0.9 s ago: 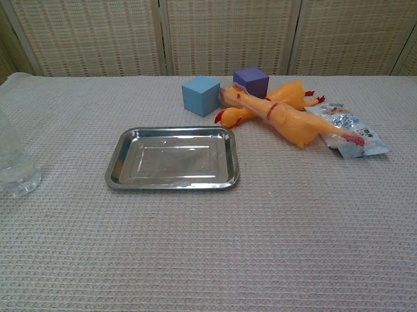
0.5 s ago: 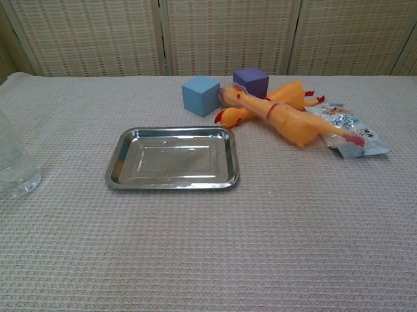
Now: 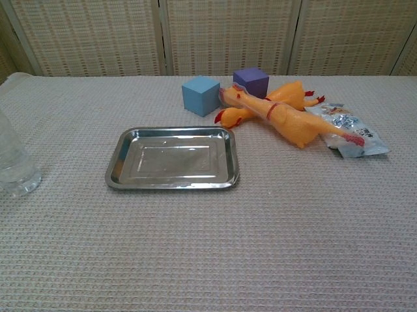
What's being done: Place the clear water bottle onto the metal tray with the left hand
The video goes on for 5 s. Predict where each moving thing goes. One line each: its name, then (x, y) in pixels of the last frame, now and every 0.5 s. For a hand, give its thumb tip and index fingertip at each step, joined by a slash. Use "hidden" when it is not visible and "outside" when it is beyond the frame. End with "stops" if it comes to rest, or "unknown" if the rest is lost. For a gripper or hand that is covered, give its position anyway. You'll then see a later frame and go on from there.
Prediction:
clear water bottle: (3, 143) (3, 143) (7, 137) (3, 142) (5, 133) (14, 98) (31, 98) (26, 108) (1, 97) (17, 107) (14, 93)
left robot hand: outside outside (8, 159)/(8, 116) (10, 158)/(10, 120) (10, 149)/(20, 121) (22, 114)/(33, 83) (41, 118)/(54, 85) (37, 128)/(50, 97) outside (24, 125)/(42, 87) (26, 109)/(34, 83)

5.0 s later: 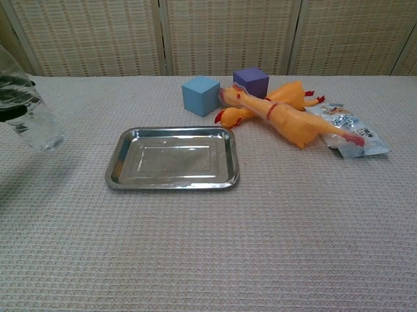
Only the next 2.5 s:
clear water bottle: (14, 93) (115, 90) (143, 115) (142, 115) (138, 117) (136, 118)
left robot hand: (26, 109)/(34, 83) (130, 115)/(135, 86) (152, 137)/(155, 107) (151, 138)/(147, 96) (142, 145)/(141, 101) (136, 150)/(137, 103)

